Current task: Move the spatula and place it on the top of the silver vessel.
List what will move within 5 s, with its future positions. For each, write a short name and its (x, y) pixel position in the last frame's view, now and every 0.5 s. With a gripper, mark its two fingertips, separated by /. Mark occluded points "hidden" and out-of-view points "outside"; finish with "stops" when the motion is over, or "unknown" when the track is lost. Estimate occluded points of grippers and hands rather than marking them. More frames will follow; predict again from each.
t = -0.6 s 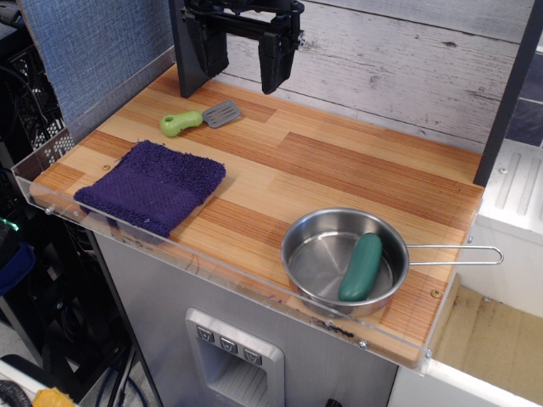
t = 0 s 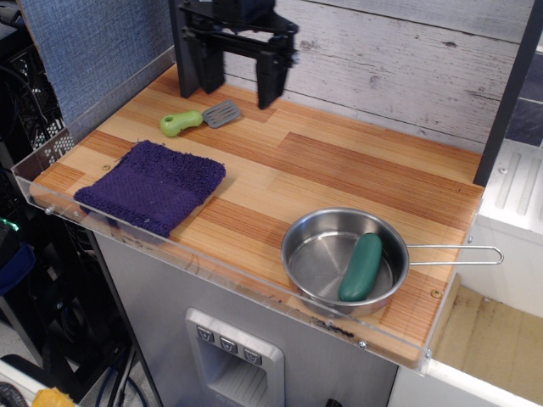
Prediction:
spatula with green handle: (202, 118) (202, 118) (202, 118) (202, 118) (201, 120) (206, 111) (232, 56) (365, 101) (440, 155) (433, 189) (429, 187)
black robot gripper: (211, 90)/(266, 106) (193, 101)/(243, 116) (175, 112)/(220, 125) (160, 122)/(201, 134) (171, 126)/(201, 136) (188, 119)/(209, 126) (218, 66)/(243, 72) (348, 115)/(375, 123) (422, 170)/(452, 178) (414, 203)/(444, 212) (406, 203)/(443, 212)

